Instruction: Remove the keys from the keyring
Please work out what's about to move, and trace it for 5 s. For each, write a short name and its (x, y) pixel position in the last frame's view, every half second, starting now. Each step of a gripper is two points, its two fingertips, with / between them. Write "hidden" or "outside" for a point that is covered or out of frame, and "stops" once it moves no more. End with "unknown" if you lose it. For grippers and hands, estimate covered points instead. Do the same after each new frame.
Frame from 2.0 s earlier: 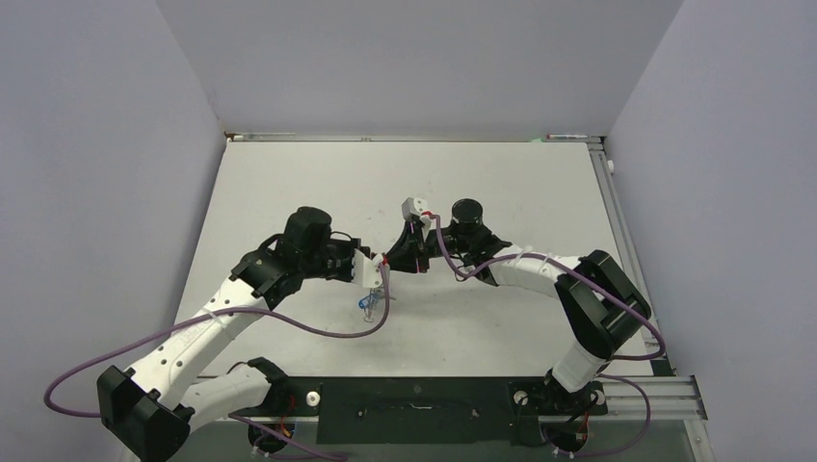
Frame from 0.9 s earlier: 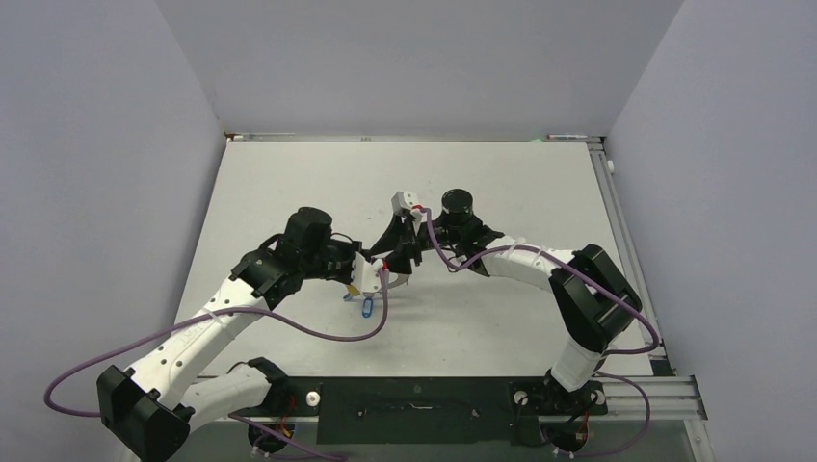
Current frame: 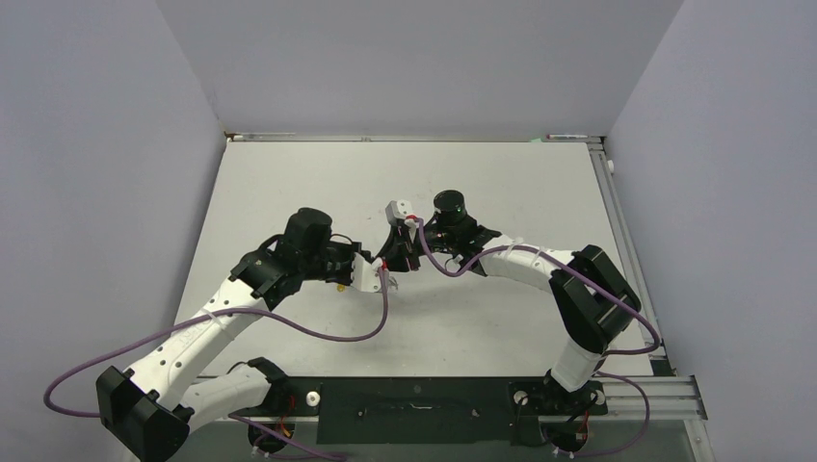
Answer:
large flat metal keyring: (380, 273) (387, 279) (383, 280) (386, 272) (389, 268) (394, 267) (394, 263) (393, 257) (394, 250) stops
key with blue tag: hidden (366, 294) (386, 285) (402, 284) (411, 283) (409, 280) (407, 276) (407, 274) (407, 269) (407, 275) (405, 277)
key with blue tag: hidden (364, 291) (381, 282) (400, 273) (411, 267) (405, 264) (403, 258) (406, 253) (415, 246) (426, 258) (422, 262)
robot's left gripper: (367, 258)/(366, 259) (357, 259)/(357, 260) (349, 258)/(349, 260) (324, 234)/(325, 235) (263, 238)/(264, 238) (258, 252)/(259, 252) (261, 247)/(277, 249) (319, 226)/(344, 242) (368, 250)/(387, 265) (384, 252)/(386, 254) (373, 239)/(376, 240)
robot's right gripper: (370, 270)/(369, 266) (373, 265)/(372, 262) (378, 257)/(378, 254) (388, 250)/(388, 247) (395, 246)/(395, 243) (396, 243)/(397, 240) (398, 240)/(398, 238) (397, 234)/(398, 232) (398, 228)/(399, 226) (397, 226)/(399, 225) (423, 214)/(432, 202)

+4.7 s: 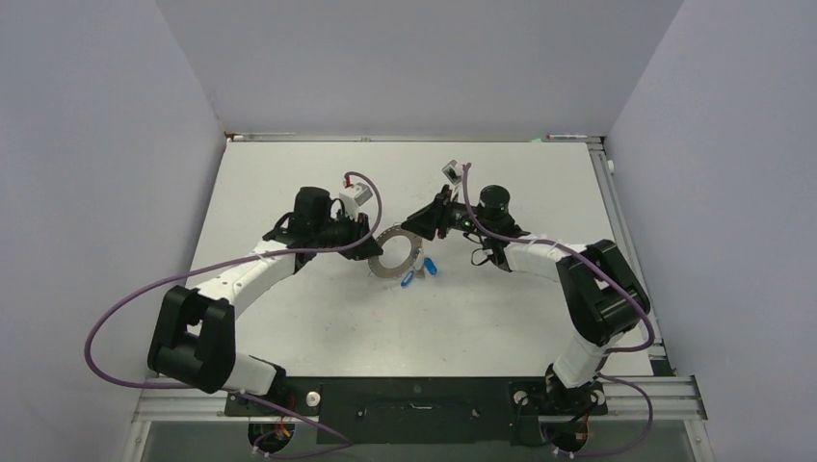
large flat metal keyring: (394, 251) (389, 250) (390, 254) (393, 260) (388, 259) (386, 235) (389, 195) (391, 184) (390, 183) (390, 182) (404, 184)
key with blue tag: (407, 278) (403, 276) (404, 283) (404, 290) (398, 287) (397, 272) (390, 236) (386, 227) (385, 229) (385, 230) (378, 229)
key with blue tag: (430, 265) (416, 260) (410, 270) (412, 281) (413, 277) (413, 262) (408, 233) (404, 227) (400, 226) (402, 227) (412, 225)
key with yellow tag: hidden hidden hidden hidden hidden hidden (419, 212) (422, 205) (422, 204) (422, 204) (434, 204)
robot's left gripper: (379, 249)/(382, 250) (371, 236)/(374, 237) (380, 253)/(382, 254) (386, 257)/(388, 258) (381, 247)/(383, 246) (331, 204)/(348, 205) (346, 215)/(362, 226) (377, 221)/(386, 235) (386, 223)/(390, 228) (389, 224)/(390, 225) (383, 217)/(384, 218)
robot's right gripper: (402, 224)/(407, 218) (427, 229)/(434, 209) (419, 237)/(420, 207) (396, 250)/(393, 222) (391, 238)/(391, 226) (397, 221)/(401, 211) (404, 176)/(411, 168) (407, 174)/(416, 167) (407, 173)/(415, 166) (407, 173)/(415, 166) (422, 179)/(430, 174)

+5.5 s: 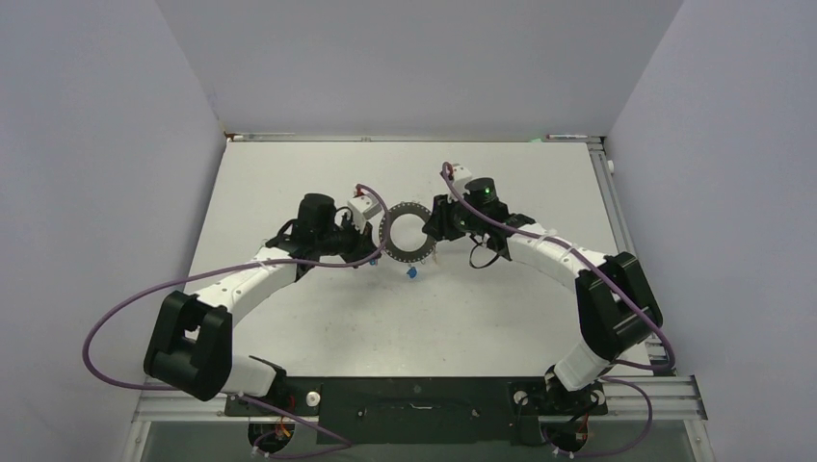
large flat metal keyring: (407, 232) (416, 259) (418, 266) stops
key with blue tag: (374, 260) (379, 278) (381, 281) (380, 281) (374, 278) stops
key with blue tag: (412, 272) (414, 292) (410, 294) (409, 295) (409, 297) (407, 297) (407, 297) hidden hidden hidden (405, 290)
robot's left gripper: (380, 252)/(381, 253) (388, 273)/(388, 274) (389, 276)/(390, 276) (388, 276)/(389, 277) (380, 275)/(381, 276) stops
robot's right gripper: (426, 229)/(434, 227) (434, 258)/(442, 256) (441, 258)/(460, 256) (468, 224)/(497, 206) (471, 247)/(489, 219) (452, 272)/(461, 242) (405, 283)/(404, 260) (395, 283)/(392, 266) (386, 278)/(383, 265) (385, 278)/(384, 272) (385, 268)/(385, 265)

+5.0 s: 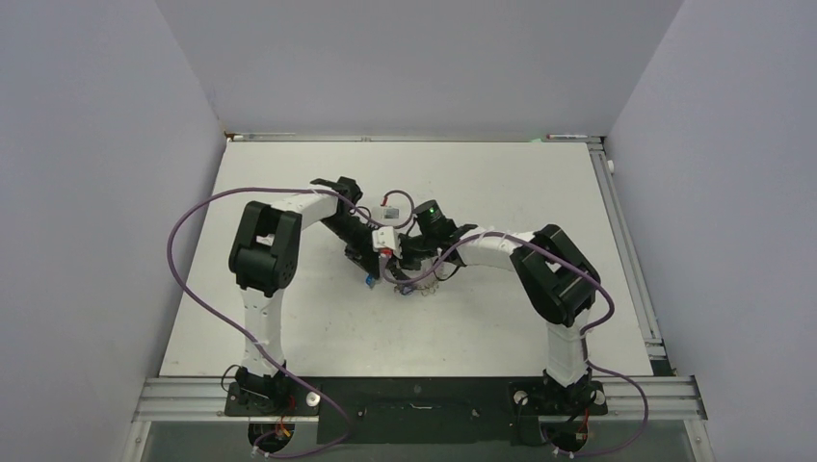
robot's right gripper: (386, 266)/(385, 263) (389, 262)/(389, 259) (397, 269)/(398, 263) (403, 275)/(403, 261) (389, 270)/(385, 257) (394, 276)/(390, 265) (391, 277)/(386, 267) (389, 275)/(387, 271) (391, 262)/(391, 258) (396, 256)/(397, 254) (398, 252)/(399, 250)

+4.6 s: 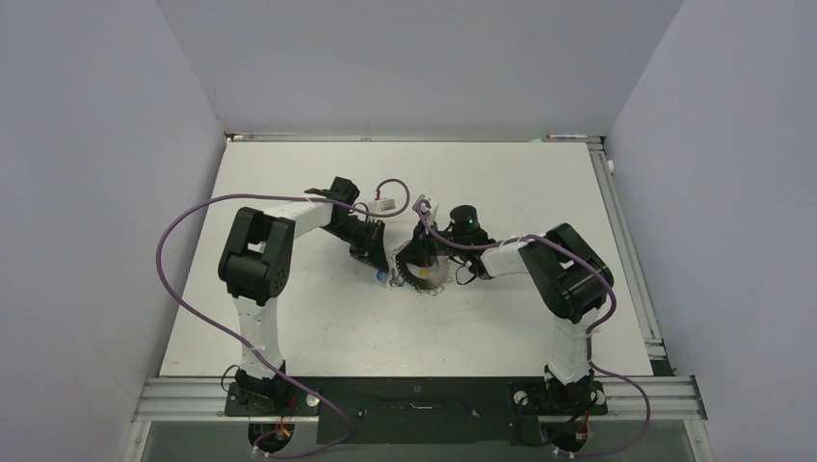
large flat metal keyring: (423, 265) (423, 265) (425, 265) (426, 267) (421, 267) (416, 264) (400, 262) (385, 249) (369, 243) (366, 243) (377, 246)
key with blue tag: (382, 276) (385, 276) (388, 275) (385, 274) (384, 273) (385, 270) (380, 256) (375, 233) (372, 220) stops
key with blue tag: hidden hidden (406, 271) hidden hidden (420, 288) (402, 292) (390, 268) (382, 244) (377, 228) (376, 227)
key with yellow tag: (424, 273) (425, 273) (426, 274) (427, 275) (426, 275) (425, 274) (410, 289) (395, 268) (381, 254) (375, 246) (378, 243)
robot's left gripper: (387, 271)/(388, 271) (394, 272)/(395, 272) (394, 270)/(394, 270) (392, 266)/(392, 267) (390, 269)/(391, 269) (393, 264)/(393, 263) (383, 250)/(384, 249) (375, 227)/(375, 225) (373, 216)/(372, 215) stops
robot's right gripper: (397, 256)/(398, 254) (398, 250)/(399, 249) (402, 253)/(402, 252) (403, 256)/(403, 254) (397, 262)/(397, 258) (411, 250)/(415, 230) (414, 240)/(420, 223) (412, 220)/(420, 204) (389, 235)/(400, 210) (376, 230)/(387, 214) (378, 228)/(387, 209)

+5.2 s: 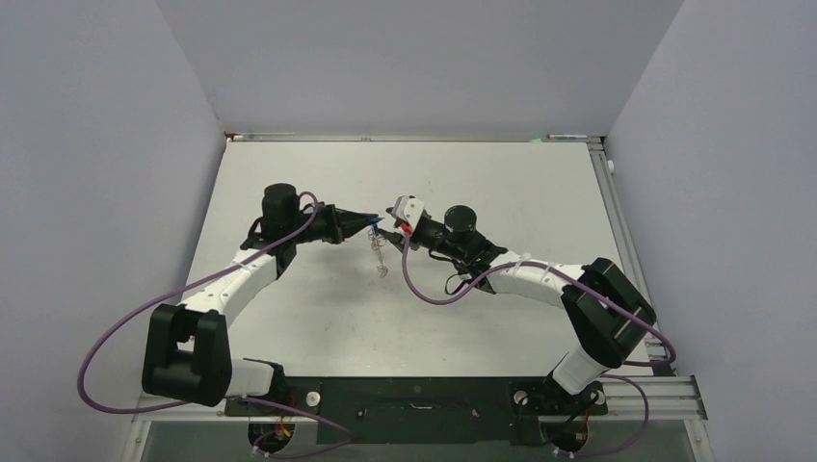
key with yellow tag: (378, 245) (385, 253) (374, 248) (372, 248) (383, 241) (380, 243) (394, 242) (397, 245) (396, 246) (391, 244) (382, 240)
robot's right gripper: (378, 228)/(386, 210) (378, 227)/(383, 212) (376, 226)/(379, 216) (375, 226)/(376, 222) (381, 217)/(382, 214) (382, 216)/(384, 212) (382, 228)/(385, 222) (382, 237)/(386, 223) (379, 228)/(381, 212) (378, 235)/(378, 226) (376, 225)/(376, 221)

